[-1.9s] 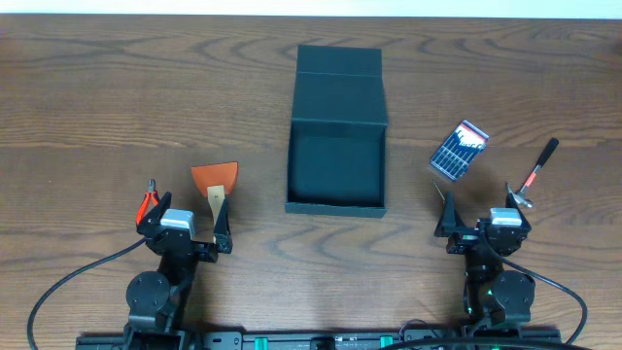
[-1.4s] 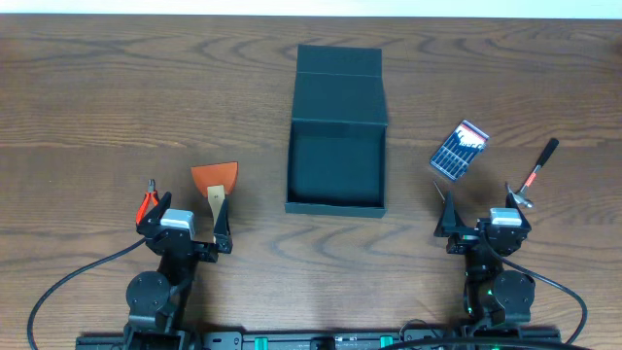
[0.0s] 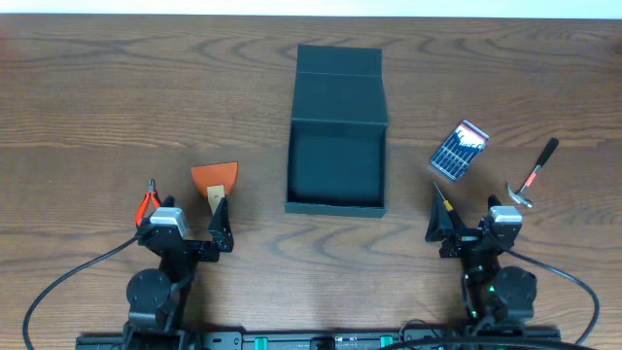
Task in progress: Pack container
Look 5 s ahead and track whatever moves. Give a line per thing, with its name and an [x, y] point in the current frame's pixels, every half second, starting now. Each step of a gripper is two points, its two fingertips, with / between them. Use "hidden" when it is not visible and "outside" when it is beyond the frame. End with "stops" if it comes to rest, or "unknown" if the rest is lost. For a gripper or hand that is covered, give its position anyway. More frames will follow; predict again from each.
robot's left gripper: [176, 198]/[224, 201] [175, 202]/[224, 198] [173, 214]/[224, 212] stops
robot's right gripper: [437, 197]/[486, 198] [448, 182]/[503, 188] [447, 133]/[499, 149] [441, 132]/[480, 158] [449, 140]/[487, 166] [447, 138]/[484, 163] [446, 133]/[481, 157] [444, 134]/[479, 158] [448, 138]/[479, 158] [451, 141]/[473, 155] [450, 142]/[472, 156]

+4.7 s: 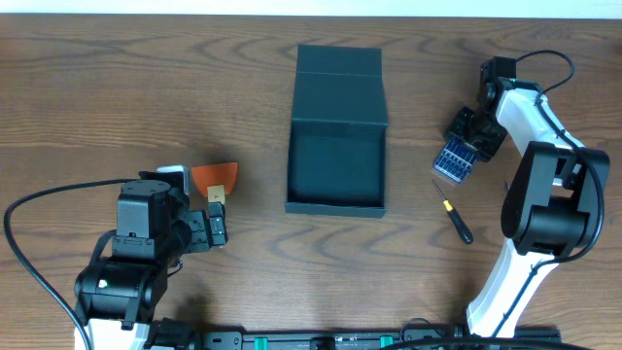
blue precision screwdriver set case: [460, 152] [460, 153] [461, 144] [440, 126] [382, 144] [348, 164] [341, 174] [337, 175] stops
robot's right gripper: [451, 141]/[472, 155] [450, 145]/[472, 159] [457, 130]/[480, 144] [414, 108]/[443, 107] [350, 144]/[376, 129] [329, 169]/[349, 149] [326, 180]/[343, 162] [322, 182]/[344, 158] [317, 160]/[342, 136] [437, 133]/[494, 131] [463, 208]/[526, 209]

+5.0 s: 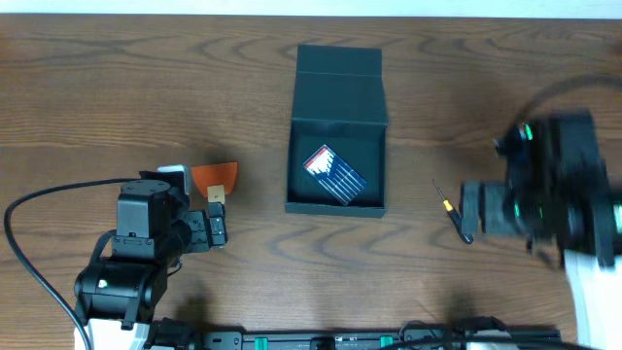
black and yellow screwdriver: [454, 213] [454, 213] [454, 213] [454, 213] [454, 213] [454, 213] [454, 213] [455, 212] [455, 211] [453, 208] [400, 150]
robot's right gripper: [463, 208]/[526, 209] [456, 222]/[510, 217] [445, 218]/[490, 213] [443, 224]/[484, 218] [436, 229]/[474, 218] [436, 226]/[470, 214] [445, 224]/[465, 217] [454, 221]/[456, 220] [454, 221]/[455, 220] [450, 215]/[451, 215] [400, 128]/[401, 128]

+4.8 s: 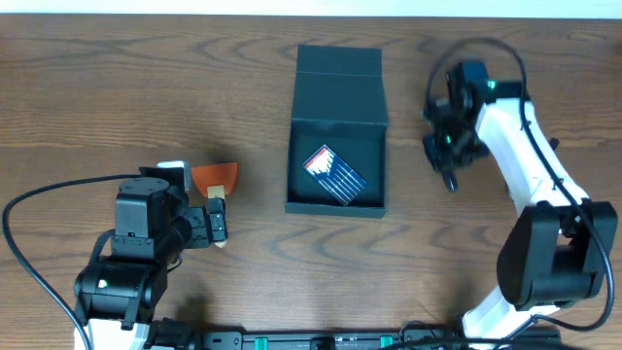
black and yellow screwdriver: [442, 159] [336, 136] [334, 170] [342, 194] stops
robot's right gripper: [436, 159]/[437, 158] [342, 152]/[343, 152] [351, 177]/[351, 176] [350, 193]/[356, 172] [343, 143]/[361, 119] [498, 101]/[540, 103] [503, 178]/[552, 183] [477, 203]/[522, 202] [498, 186]/[545, 182] [498, 188]/[541, 182] [505, 195]/[548, 194]

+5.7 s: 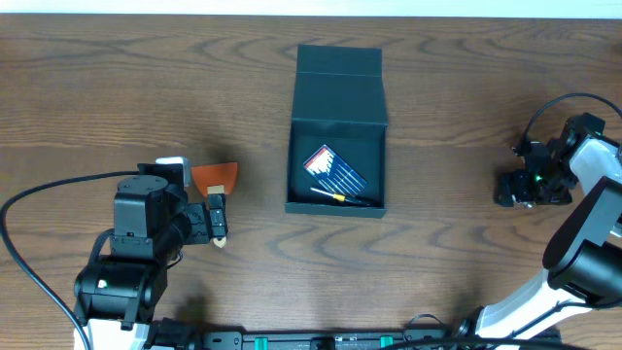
small claw hammer with black grip: [534, 174] [534, 174] [535, 174] [537, 174] [538, 174] [538, 174] [538, 174] [538, 173] hidden [435, 115] [409, 119]
robot's right gripper: [497, 200]/[537, 200] [503, 198]/[536, 197] [511, 197]/[528, 197] [515, 197]/[524, 197] [519, 196]/[524, 196] [521, 196]/[525, 196] [522, 196]/[524, 196] [522, 196]/[524, 196] [526, 180]/[528, 180] [465, 149]/[467, 148] [366, 165]/[367, 163]

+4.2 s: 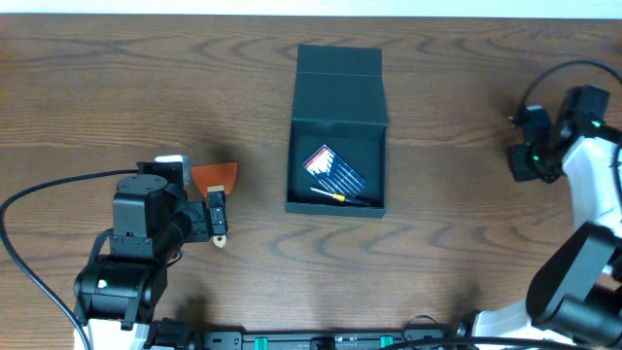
small claw hammer with black grip: hidden [435, 115] [392, 121] [348, 128] [351, 135] [345, 152] [338, 166] [337, 168] stops
robot's left gripper: [171, 196]/[223, 195] [171, 196]/[223, 195] [171, 198]/[223, 196] [171, 199]/[223, 197] [171, 201]/[223, 199] [171, 201]/[223, 199] [171, 201]/[223, 199] [171, 201]/[223, 199] [171, 201]/[223, 199] [171, 201]/[223, 199] [139, 190]/[198, 182]
robot's right gripper: [517, 165]/[519, 165] [418, 144]/[419, 143] [352, 177]/[353, 175] [321, 176]/[322, 175] [322, 164]/[324, 164] [316, 169]/[318, 169] [307, 185]/[308, 184] [300, 184]/[311, 182] [290, 182]/[314, 177] [288, 139]/[330, 129] [456, 78]/[505, 98]

